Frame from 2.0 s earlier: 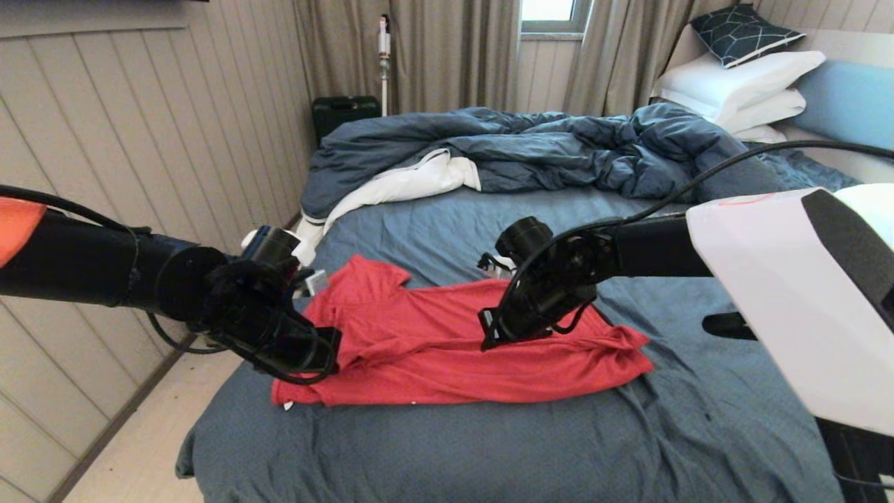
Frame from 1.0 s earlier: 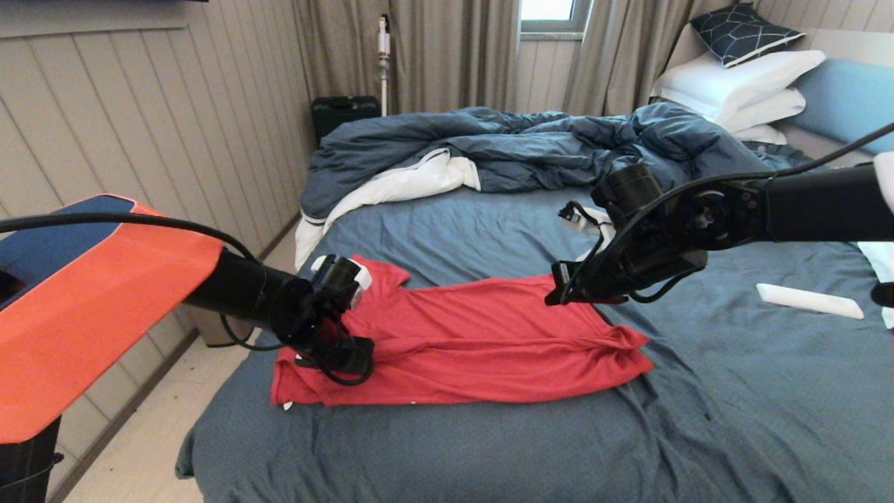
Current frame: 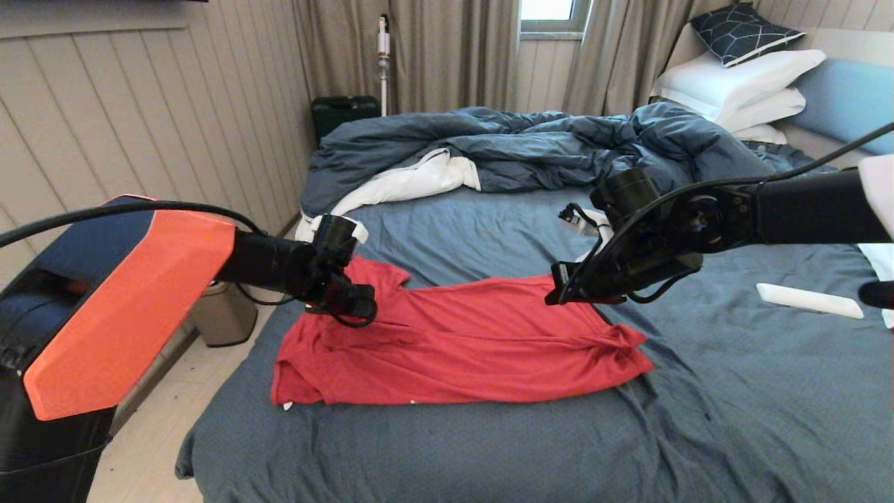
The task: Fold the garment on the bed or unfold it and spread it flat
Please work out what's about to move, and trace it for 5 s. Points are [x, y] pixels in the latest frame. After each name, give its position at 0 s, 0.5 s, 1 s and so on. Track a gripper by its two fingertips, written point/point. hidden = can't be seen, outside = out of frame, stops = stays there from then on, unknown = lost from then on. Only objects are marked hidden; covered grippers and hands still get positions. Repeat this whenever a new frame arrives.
robot's left gripper: [351, 306]/[352, 307] [344, 290]/[345, 290] [317, 334]/[319, 333] [315, 333]/[316, 333] [317, 333]/[318, 333] [319, 332]/[320, 332] [319, 332]/[321, 332] [315, 334]/[316, 334] [315, 339]/[316, 338] stops
robot's right gripper: [550, 300]/[552, 300] [569, 292]/[570, 292] [617, 343]/[619, 343] [639, 360]/[640, 360] [623, 346]/[625, 346] [608, 318]/[609, 318] [598, 297]/[599, 297] [628, 309]/[634, 309] [621, 340]/[658, 342] [598, 349]/[646, 351] [598, 355]/[637, 356]

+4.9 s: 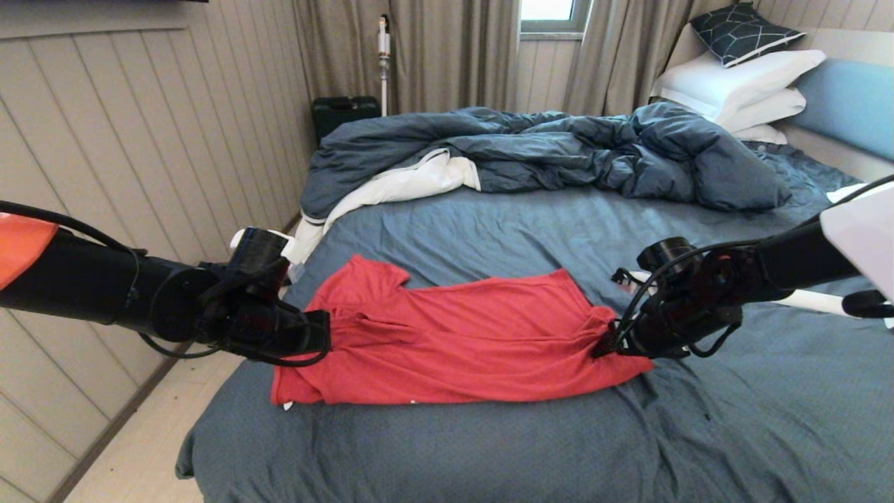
robot's left gripper: [317, 345]/[318, 345] [320, 349]/[321, 348] [323, 351]/[324, 351] [324, 353]/[325, 353] [296, 358]/[313, 355] [270, 372]/[315, 364] [270, 375]/[324, 367] [272, 384]/[322, 377] [302, 370]/[304, 370] [300, 367]/[302, 366] [292, 371]/[295, 371]
robot's right gripper: [596, 355]/[639, 356] [624, 350]/[625, 350] [633, 352]/[635, 353] [645, 354]/[646, 354] [640, 351]/[642, 351] [635, 350]/[637, 350] [634, 349]/[636, 349] [632, 349]/[634, 349] [631, 349]/[633, 350] [632, 354]/[633, 354] [635, 360]/[636, 360]

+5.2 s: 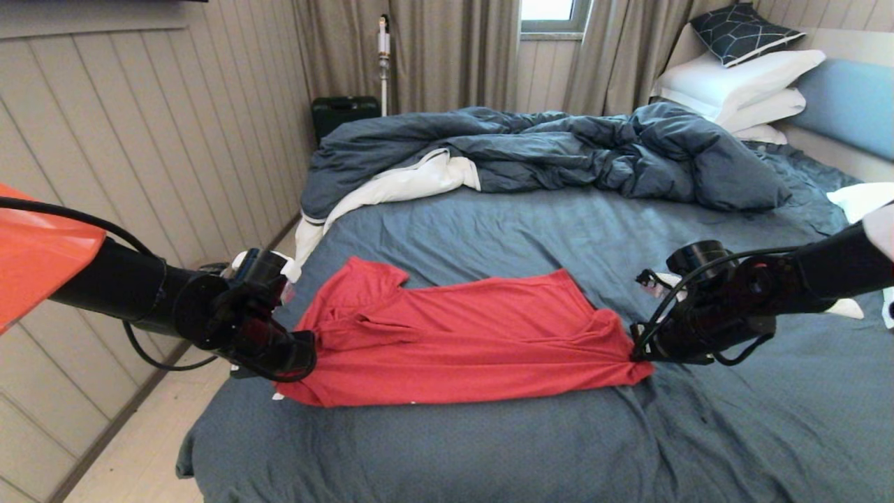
red T-shirt: [451, 342] [451, 346] [453, 352] [456, 359] [459, 367] [460, 379] stops
robot's left gripper: [294, 367]/[297, 367] [281, 379]/[284, 379] [280, 387]/[283, 387] [269, 395]/[272, 395] [268, 403]/[271, 403] [256, 405]/[293, 408] [219, 363]/[279, 359] [258, 281]/[292, 276] [296, 279]/[297, 279] [303, 273]/[304, 273] [312, 273]/[312, 273]
robot's right gripper: [636, 359]/[637, 359] [647, 367]/[648, 367] [658, 377]/[660, 377] [668, 382]/[670, 382] [677, 390]/[678, 390] [662, 400]/[694, 398] [651, 373]/[700, 371] [642, 299]/[672, 300] [629, 300]/[631, 300] [618, 305]/[619, 305] [601, 298]/[609, 298]

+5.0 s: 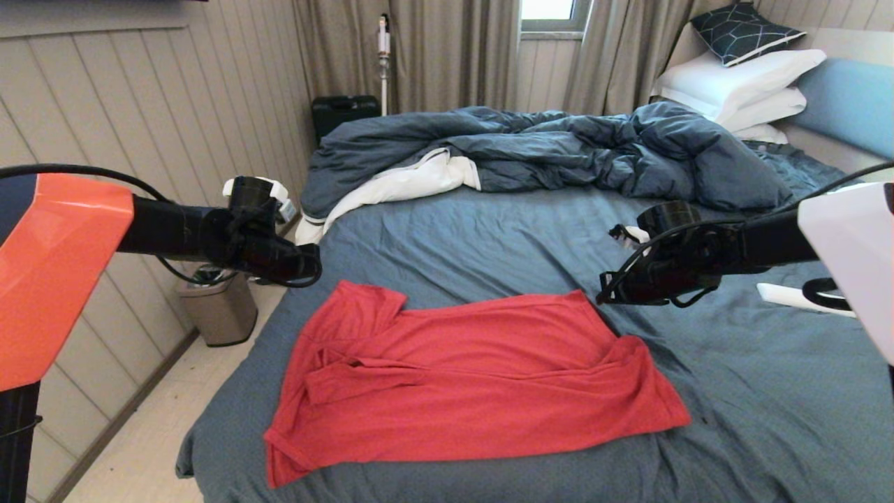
robot's right gripper: [601, 298]/[609, 298] [575, 289]/[607, 289] [554, 293]/[594, 292] [538, 292]/[581, 290] [535, 287]/[580, 286] [533, 275]/[578, 274] [528, 293]/[572, 291] [533, 296]/[578, 295] [536, 298]/[582, 297] [538, 300]/[584, 298] [544, 301]/[583, 300]

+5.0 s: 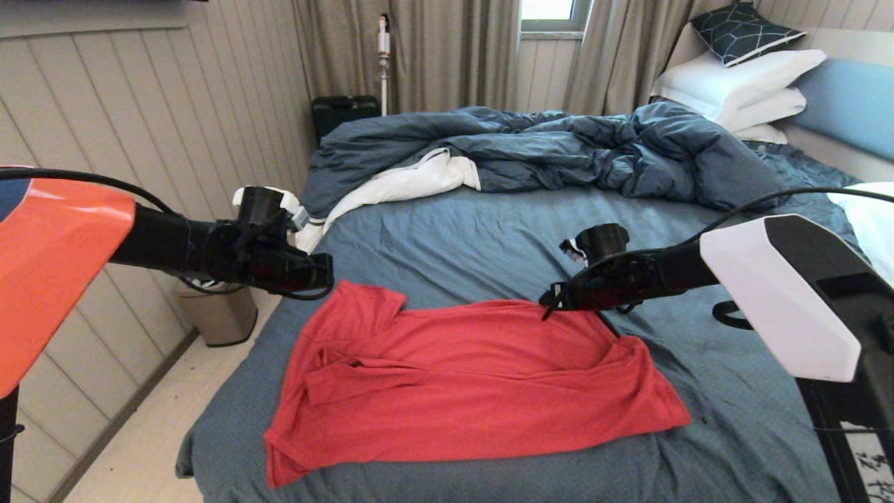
red T-shirt: [460, 381] [460, 381] [460, 380] [461, 377] [461, 377] [461, 379] [461, 379] [460, 377] [462, 379] [466, 387] [471, 396]
robot's left gripper: [326, 281]/[327, 280] [327, 282]/[328, 282] [328, 283]/[329, 283] [332, 287]/[333, 287] [321, 298]/[341, 296] [301, 316]/[339, 311] [306, 323]/[331, 320] [319, 291]/[320, 291] [305, 290]/[306, 290] [298, 319]/[299, 319] [305, 360]/[306, 360]
robot's right gripper: [544, 301]/[583, 300] [564, 296]/[566, 296] [569, 289]/[571, 289] [583, 270]/[584, 270] [582, 274]/[583, 274] [579, 276]/[580, 276] [577, 277]/[579, 277] [578, 274]/[580, 274] [587, 272]/[588, 272] [601, 292]/[603, 292] [618, 317]/[620, 317]

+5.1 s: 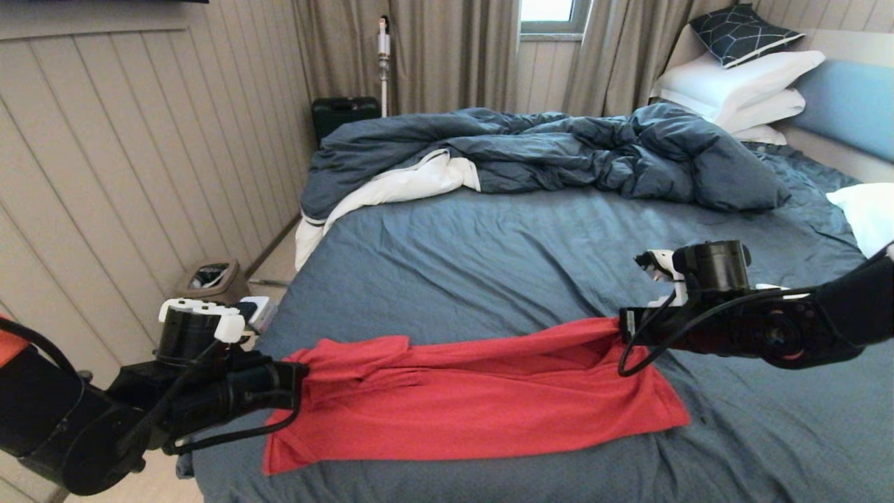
robot's left gripper: [302, 370]/[303, 370] [293, 385]/[305, 386] [276, 365]/[317, 367] [252, 326]/[307, 324] [285, 302]/[341, 300] [326, 303]/[383, 309] [359, 312]/[413, 328] [394, 315]/[399, 316] [384, 323]/[413, 337] [382, 321]/[424, 342] [372, 321]/[417, 343]
robot's right gripper: [624, 322]/[625, 322] [622, 332]/[635, 332] [609, 319]/[649, 319] [606, 293]/[654, 294] [625, 260]/[628, 260] [621, 253]/[623, 253] stops

